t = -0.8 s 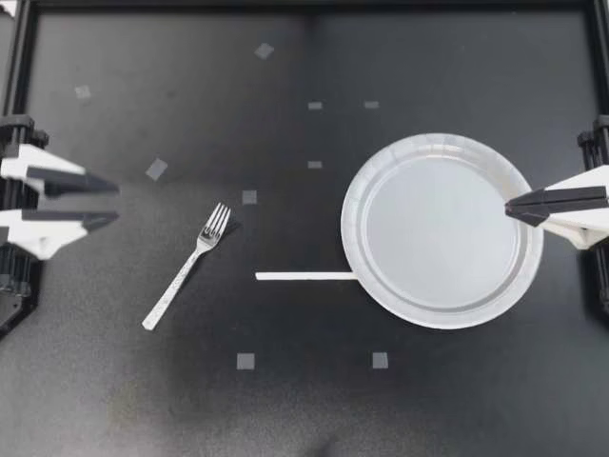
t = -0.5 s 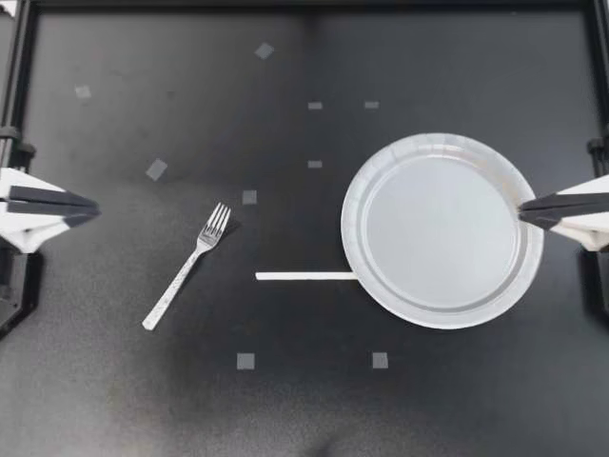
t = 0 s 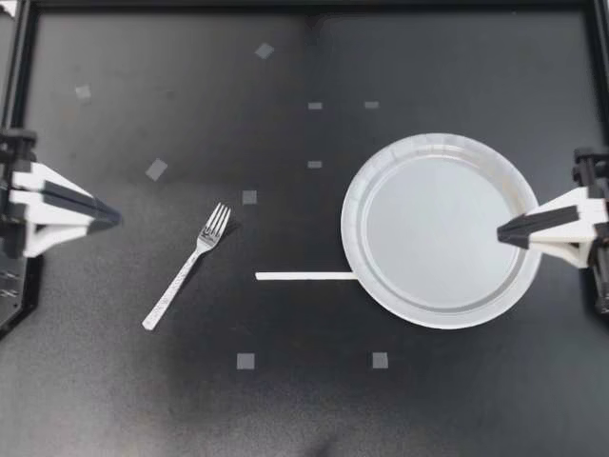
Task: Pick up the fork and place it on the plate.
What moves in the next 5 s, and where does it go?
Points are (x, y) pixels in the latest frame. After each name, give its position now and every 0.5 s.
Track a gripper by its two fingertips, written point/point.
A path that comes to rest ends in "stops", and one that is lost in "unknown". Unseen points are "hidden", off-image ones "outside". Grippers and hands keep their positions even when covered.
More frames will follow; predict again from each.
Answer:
silver fork: (188, 265) (188, 265) (188, 265) (188, 265) (188, 265) (188, 264) (202, 256) (272, 216) (323, 191) (362, 176) (400, 160)
robot's left gripper: (105, 215)/(105, 215) (120, 229)/(137, 278) (174, 243)/(192, 285) (181, 249)/(200, 290) (187, 250)/(203, 277) (185, 250)/(200, 276) (190, 258)/(191, 261) (238, 225)/(239, 228) (314, 141)/(314, 145) (370, 130)/(370, 134) (396, 149)/(397, 153)
robot's right gripper: (511, 232)/(511, 229) (525, 259)/(520, 211) (519, 260)/(515, 214) (519, 260)/(515, 215) (522, 277)/(514, 231) (521, 276)/(513, 231) (521, 275)/(513, 230) (516, 273)/(506, 226) (484, 271)/(473, 219) (408, 238)/(406, 187) (388, 224)/(387, 173)

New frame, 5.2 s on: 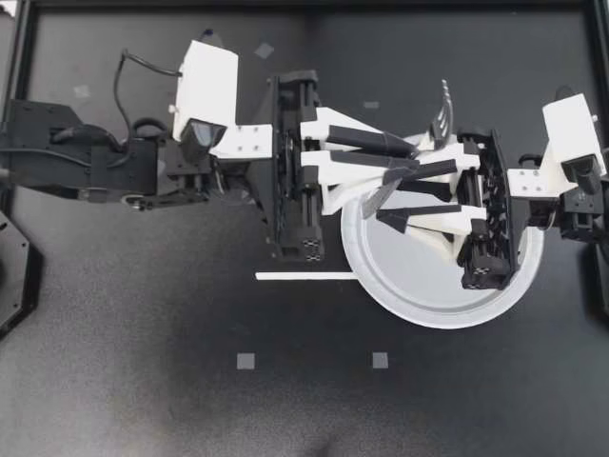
silver fork: (416, 154) (419, 154) (422, 153) (422, 149) (441, 146) (473, 202) (489, 237) (495, 258) (500, 278) (496, 286) (486, 284)
robot's left gripper: (400, 153)/(400, 157) (405, 156)/(406, 160) (407, 154)/(407, 158) (408, 146)/(410, 169) (397, 132)/(405, 210) (314, 166)/(319, 236) (279, 176)/(284, 242) (264, 184)/(268, 248) (235, 185)/(232, 251) (229, 199)/(224, 264) (207, 201)/(199, 268)
robot's right gripper: (390, 222)/(389, 171) (390, 228)/(388, 177) (387, 213)/(387, 195) (401, 209)/(400, 197) (411, 210)/(411, 198) (502, 248)/(504, 240) (528, 318)/(533, 312) (546, 334)/(554, 329) (541, 334)/(549, 329) (537, 334)/(545, 329) (516, 334)/(524, 329)

